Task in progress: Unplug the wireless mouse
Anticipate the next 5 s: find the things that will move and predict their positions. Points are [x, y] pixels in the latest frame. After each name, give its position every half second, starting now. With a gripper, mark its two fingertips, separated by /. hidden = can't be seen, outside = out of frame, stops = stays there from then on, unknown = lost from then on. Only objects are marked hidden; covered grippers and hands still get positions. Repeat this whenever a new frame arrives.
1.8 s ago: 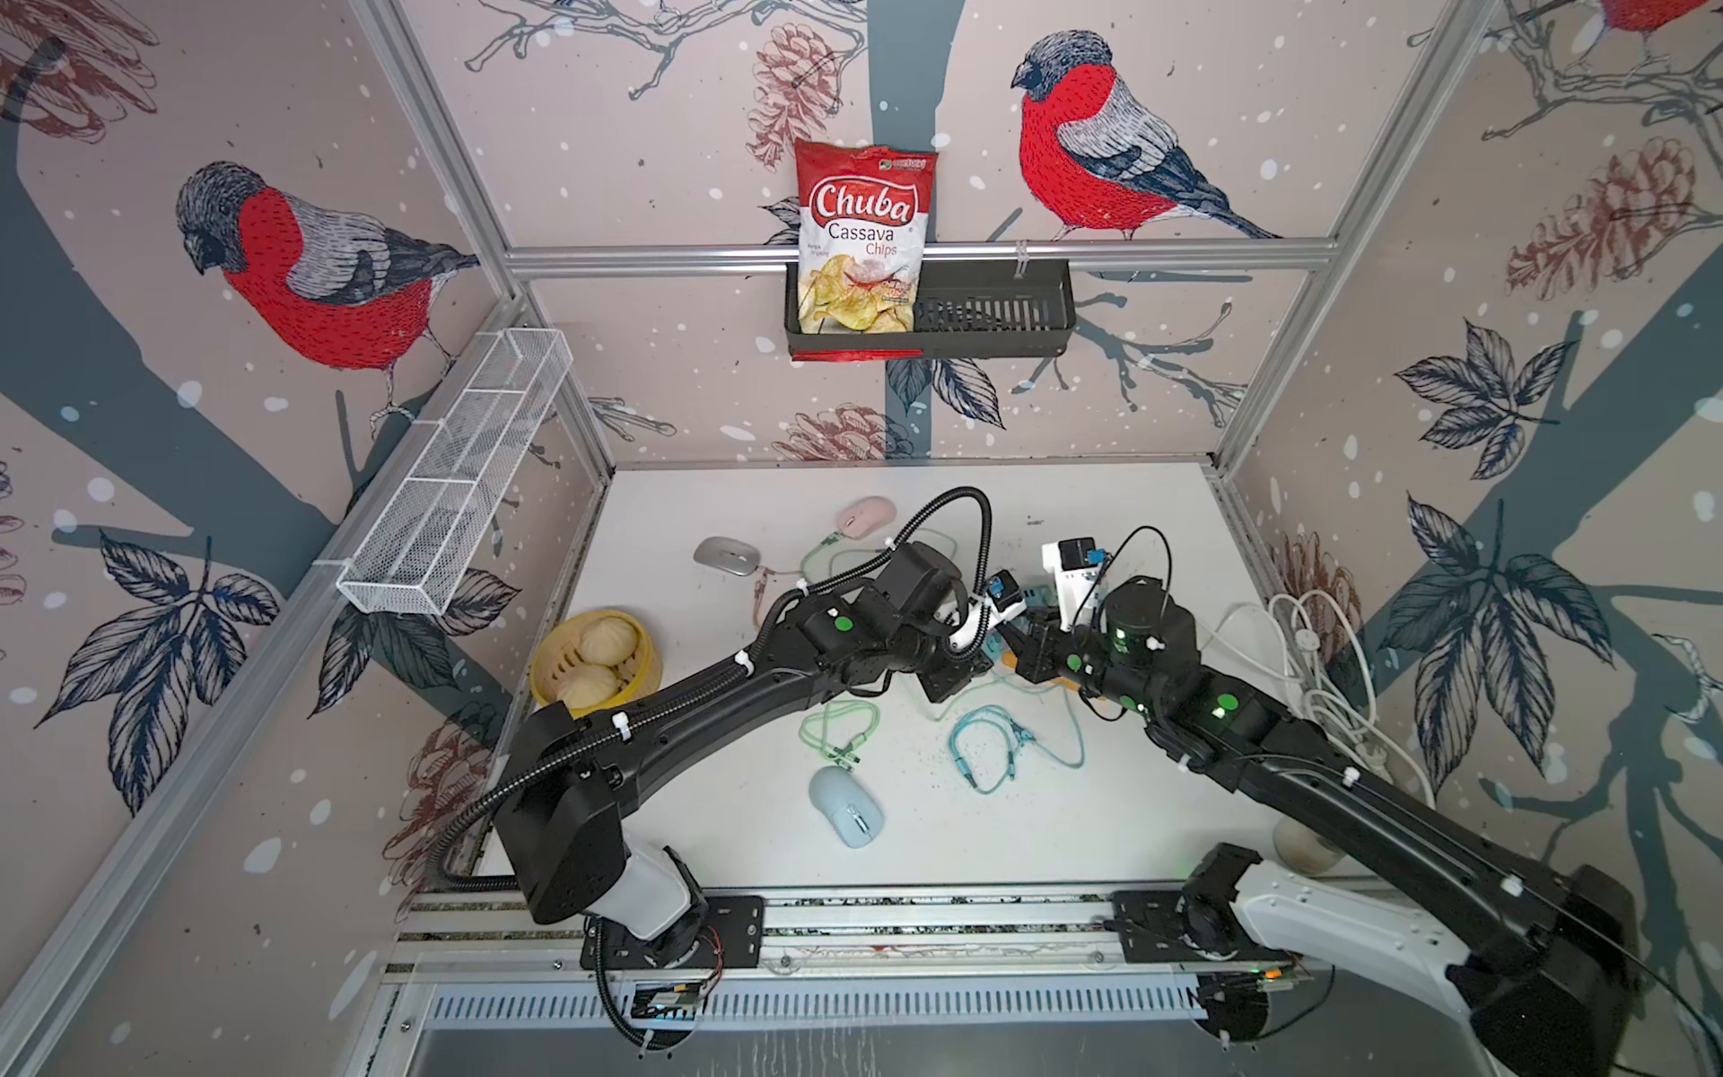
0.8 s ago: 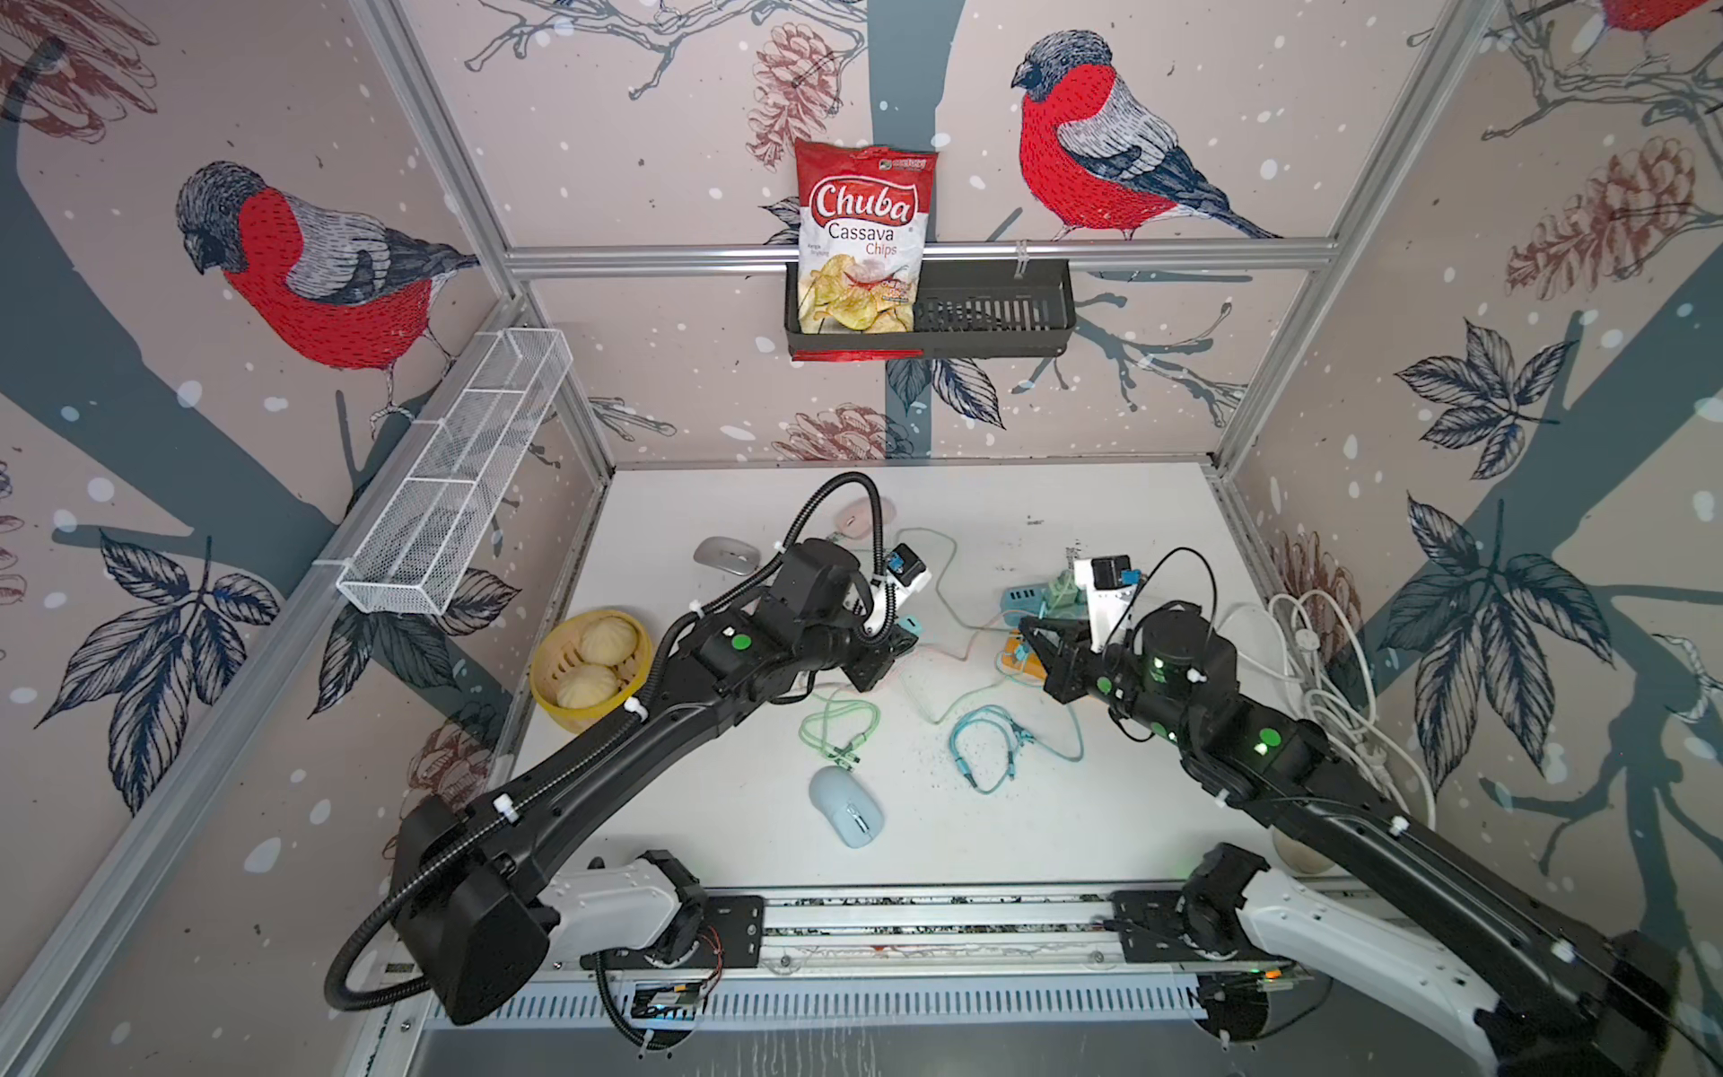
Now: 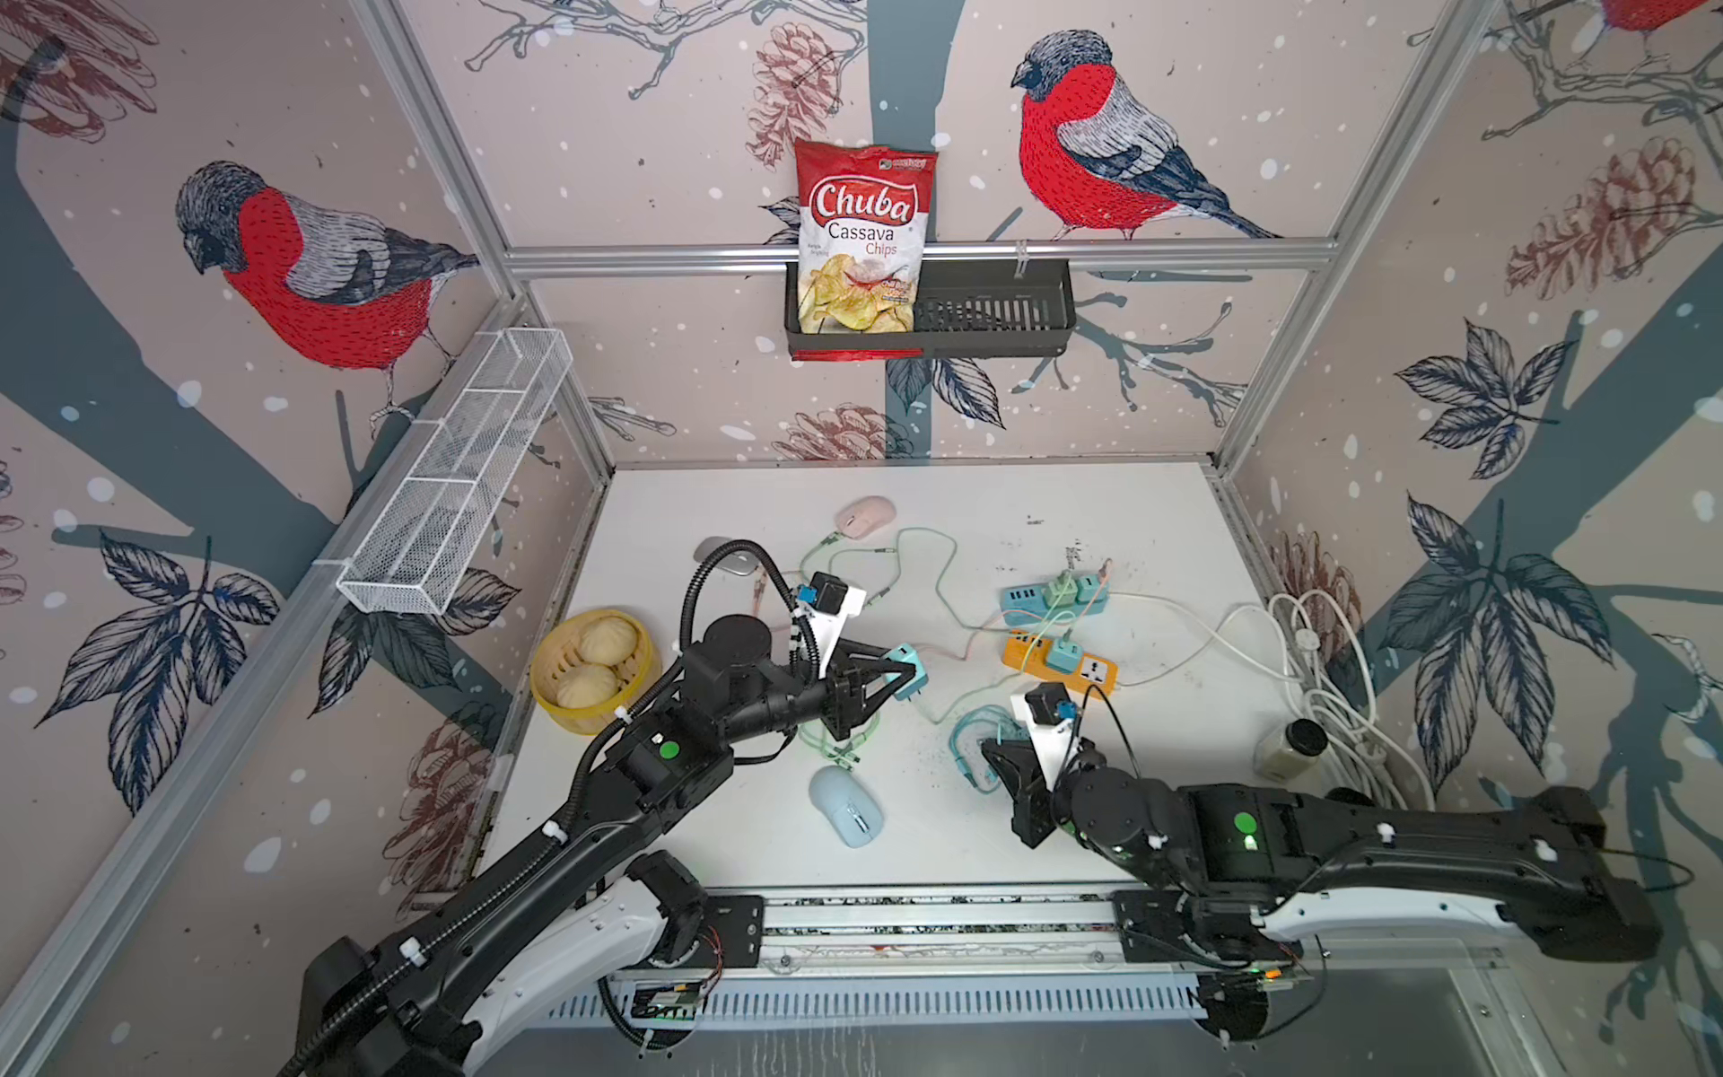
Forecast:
teal USB charger: [905, 670] [890, 701] [882, 722] [881, 744] [929, 789] [930, 796] stops
robot's left gripper: [901, 658]/[913, 669] [885, 684]/[897, 692] [876, 702]/[887, 705] [870, 739]/[881, 735] [924, 775]/[938, 772] [934, 777]/[978, 778] [864, 682]/[924, 691] [842, 640]/[900, 648] [730, 646]/[777, 622] [644, 626]/[694, 586] [653, 632]/[702, 595]
robot's right gripper: [984, 747]/[987, 745] [964, 782]/[967, 780] [976, 757]/[988, 754] [968, 767]/[1009, 752] [984, 760]/[1033, 744] [994, 734]/[1054, 727] [974, 779]/[1005, 769] [962, 726]/[1008, 721] [898, 674]/[932, 658] [736, 729]/[758, 671] [755, 712]/[760, 698]

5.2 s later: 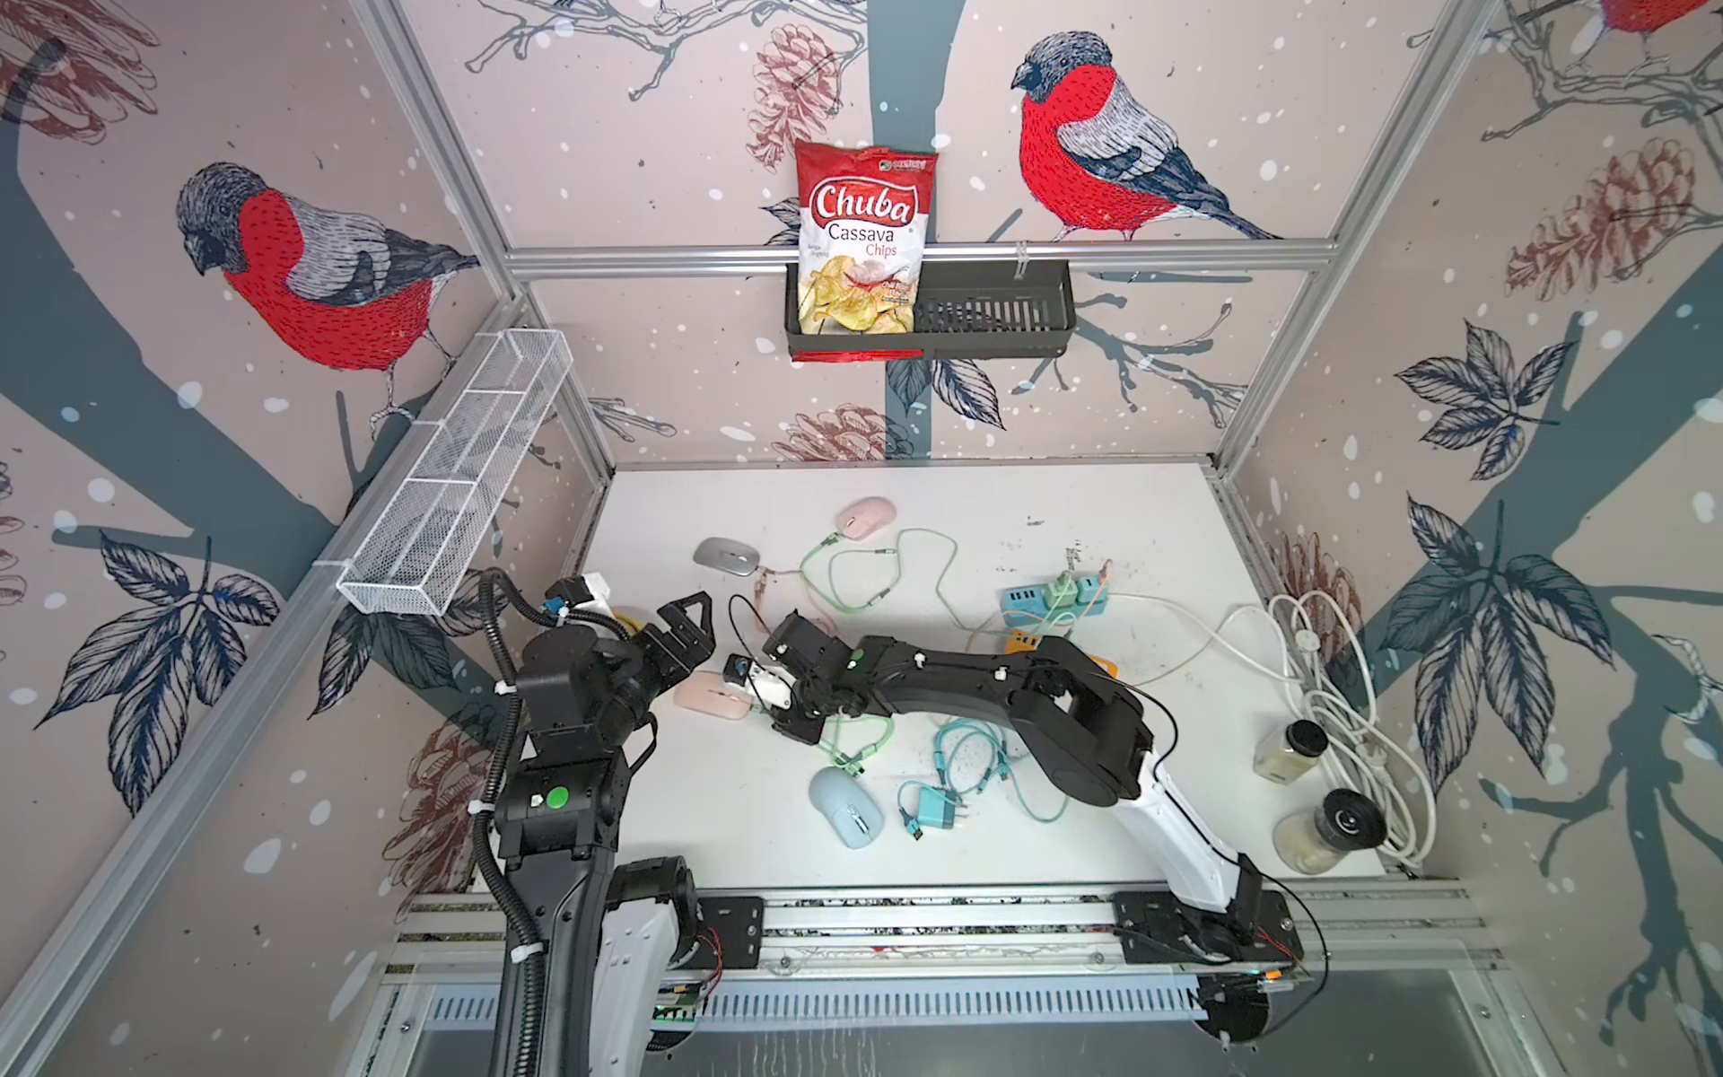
pink wireless mouse: [711, 695] [767, 692] [770, 695] [770, 695] [777, 687] [794, 667] [811, 647] [816, 632] [796, 619] stops
coiled green cable: [856, 738] [888, 746] [888, 730] [888, 731] [890, 729] [895, 726] [899, 723] [902, 722] [900, 715] stops
robot's left gripper: [654, 632]/[705, 596] [688, 631]/[729, 605] [730, 643]/[762, 613] [711, 639]/[749, 609] [694, 629]/[738, 601] [705, 626]/[743, 601] [786, 625]/[794, 603] [824, 628]/[831, 616] [820, 623]/[825, 618] [801, 610]/[802, 604] [802, 613]/[802, 607]
robot's right gripper: [777, 717]/[778, 715] [818, 688]/[818, 687] [815, 673]/[830, 642] [774, 729]/[790, 666] [776, 719]/[783, 685] [804, 680]/[815, 645] [840, 662]/[857, 624] [827, 661]/[843, 622] [846, 668]/[874, 608] [881, 647]/[899, 618] [852, 646]/[853, 642]

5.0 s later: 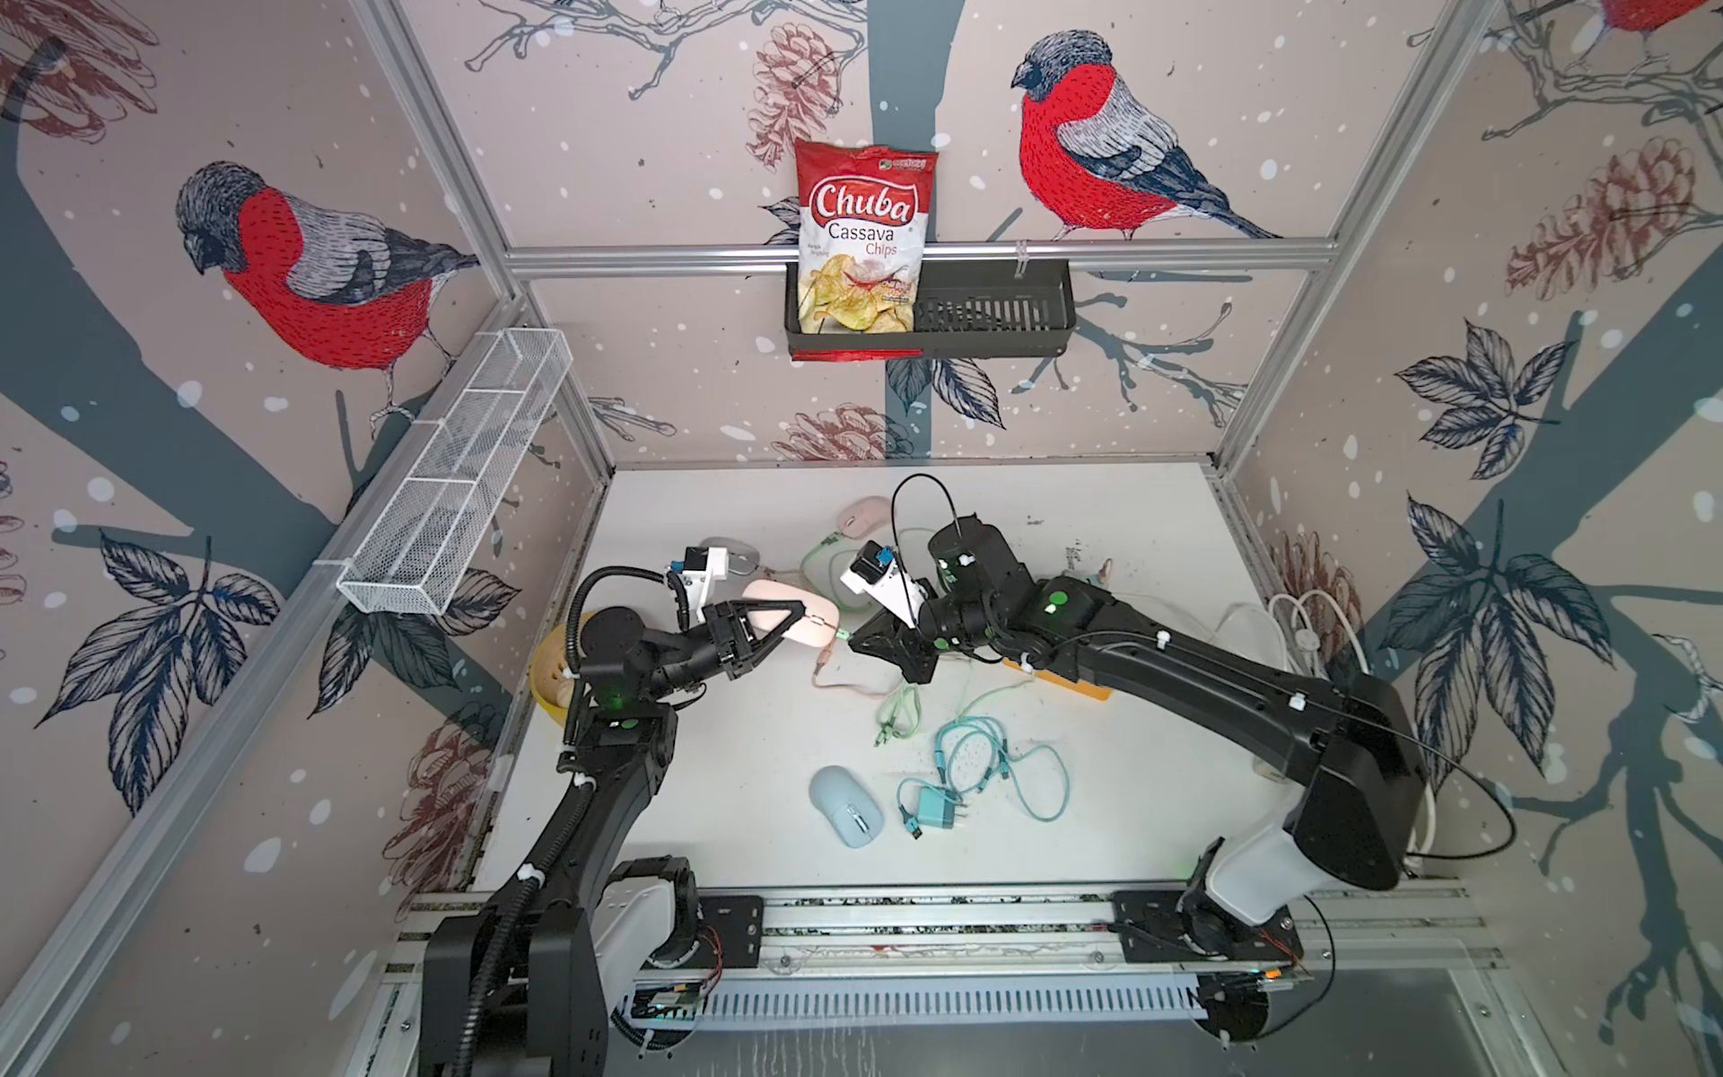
pink wireless mouse: [792, 611] [783, 609] [789, 724] stops
robot's left gripper: [802, 613]/[802, 607] [794, 609]/[795, 603] [798, 723]/[803, 712] [773, 751]/[794, 715] [760, 701]/[778, 666] [873, 630]/[889, 628] [830, 590]/[865, 594] [913, 596]/[936, 595] [963, 621]/[985, 622] [963, 627]/[985, 628] [957, 637]/[979, 638]
robot's right gripper: [852, 646]/[853, 642] [914, 647]/[915, 645] [917, 652]/[918, 650] [913, 651]/[915, 649] [901, 658]/[903, 655] [858, 633]/[866, 623] [977, 617]/[1011, 601] [1074, 669]/[1107, 684] [1042, 634]/[1076, 644] [1027, 637]/[1077, 641] [1031, 652]/[1058, 654]

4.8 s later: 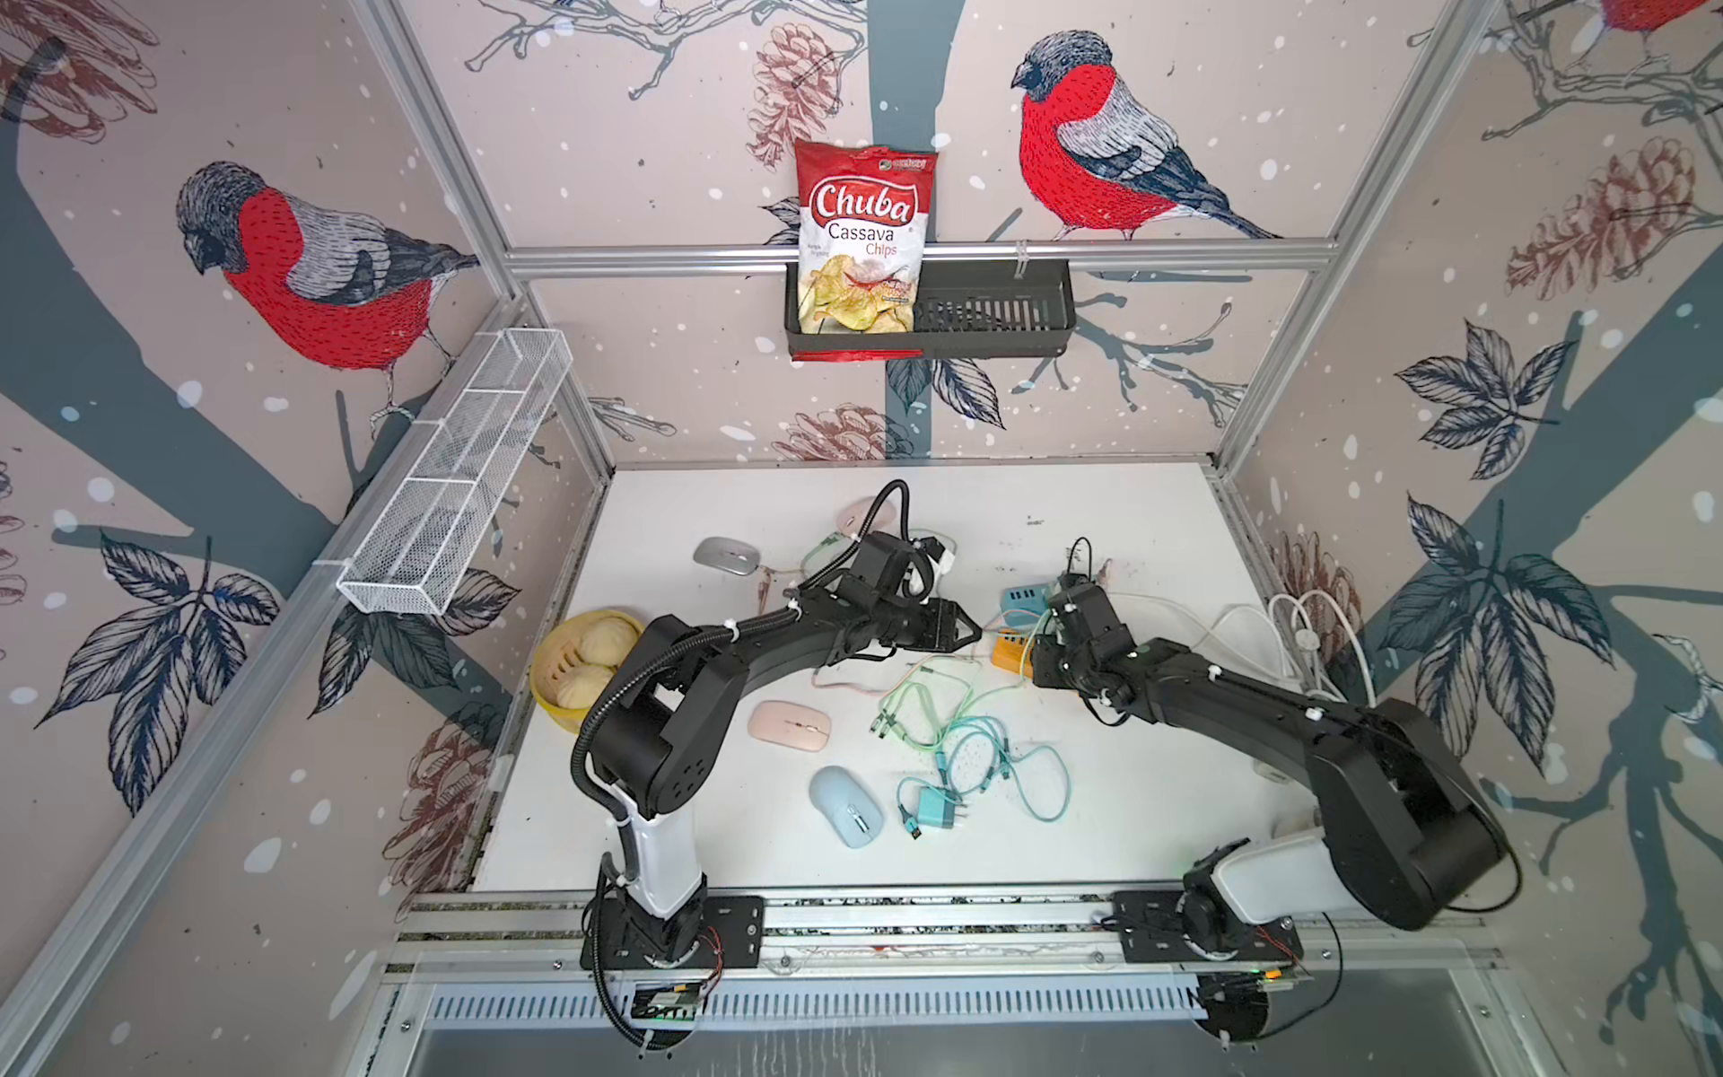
robot's left gripper: [959, 633]/[982, 634] [954, 641]/[976, 643] [954, 641]/[976, 643] [999, 652]/[1004, 653] [1002, 637]/[1019, 644] [990, 639]/[1003, 645] [972, 635]/[1005, 651] [968, 669]/[999, 683] [983, 649]/[1014, 662] stops
robot's right gripper: [1033, 656]/[1062, 658] [1031, 646]/[1056, 648] [1032, 632]/[1059, 632] [1040, 656]/[1066, 657] [1037, 655]/[1064, 657] [1038, 657]/[1064, 658] [1039, 658]/[1064, 659] [1038, 651]/[1064, 653] [1038, 650]/[1063, 652] [1039, 650]/[1064, 653] [1049, 604]/[1076, 607]

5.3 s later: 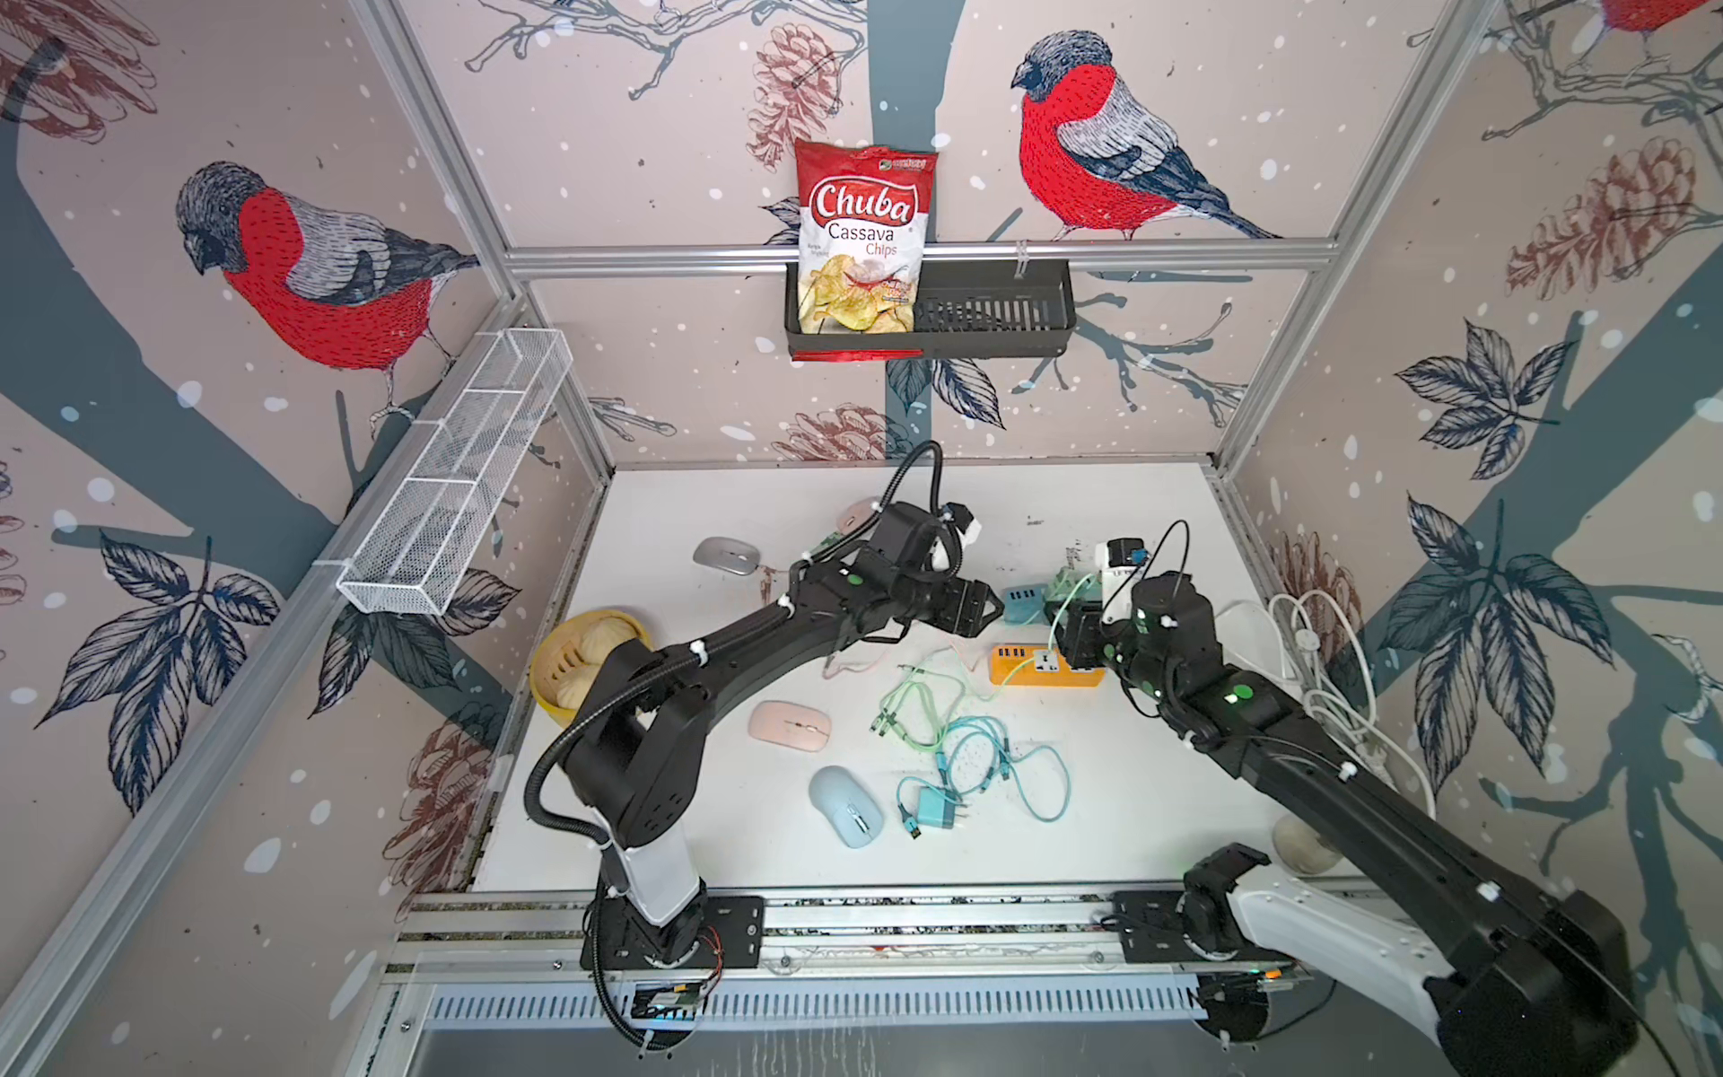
teal USB charger: [1061, 638] [1015, 638] [1000, 633] [988, 630] [967, 606] [941, 570] [939, 594] [953, 623] [959, 620] [958, 629] [954, 657]
robot's left gripper: [963, 597]/[1004, 612] [985, 596]/[1011, 622] [977, 605]/[1002, 644] [972, 602]/[1002, 646] [966, 618]/[979, 635] [930, 577]/[948, 592] [894, 564]/[908, 581] [918, 586]/[928, 605] [934, 599]/[943, 620] [940, 606]/[949, 628] [922, 620]/[931, 640]
robot's right gripper: [1048, 606]/[1073, 606] [988, 617]/[1005, 612] [983, 623]/[995, 618] [981, 624]/[992, 619] [965, 623]/[976, 620] [1006, 621]/[1023, 615] [1011, 638]/[1020, 628] [977, 634]/[986, 624] [972, 617]/[980, 606] [971, 609]/[975, 603] [1008, 581]/[1009, 579]

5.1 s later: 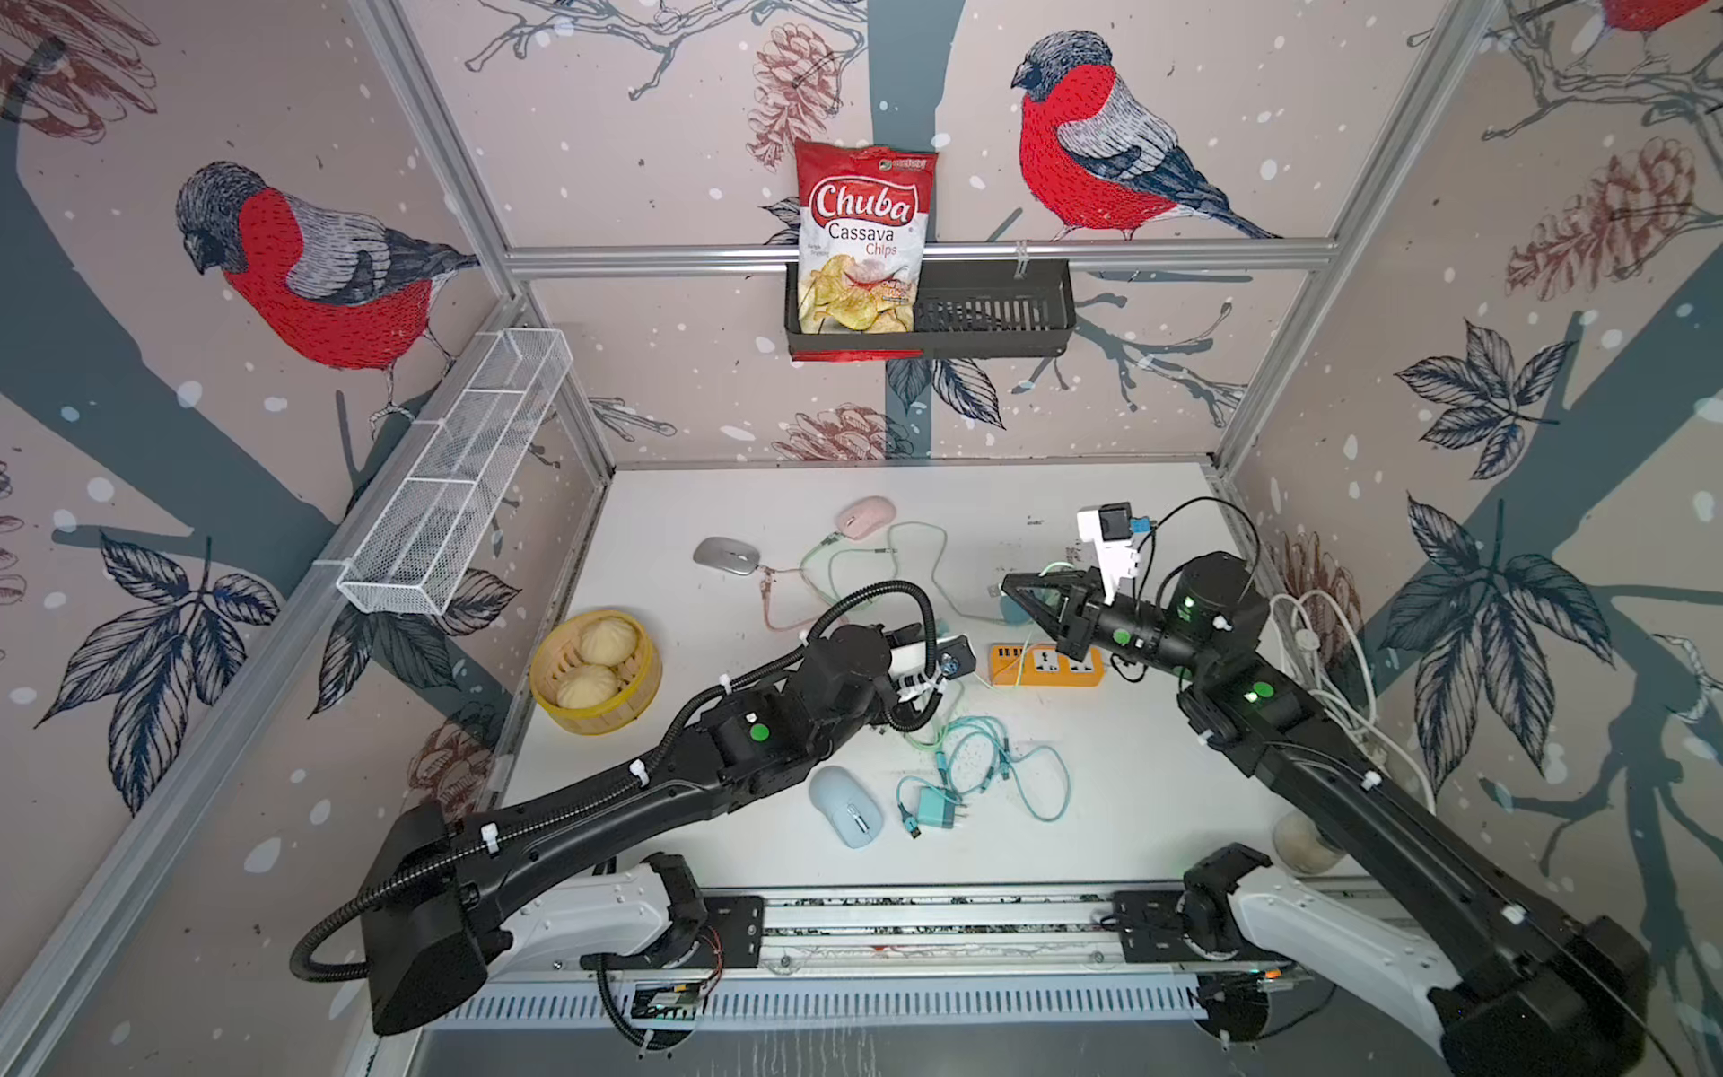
teal USB charger: [953, 662] [886, 629] [818, 595] [803, 601] [823, 634] hidden hidden hidden hidden hidden hidden
robot's left gripper: [916, 626]/[925, 647] [803, 603]/[820, 615] [772, 597]/[792, 602] [782, 599]/[802, 605] [817, 650]/[835, 653] [844, 705]/[862, 709] [845, 711]/[862, 716] [846, 716]/[863, 722] [851, 722]/[868, 728] [826, 701]/[886, 723] [808, 702]/[863, 723]
robot's right gripper: [1005, 582]/[1007, 580] [913, 670]/[915, 669] [849, 752]/[851, 749] [880, 738]/[882, 737] [891, 717]/[917, 709] [903, 727]/[929, 712] [898, 754]/[945, 726] [912, 697]/[929, 679] [906, 767]/[946, 758] [871, 717]/[917, 704] [851, 731]/[897, 727]

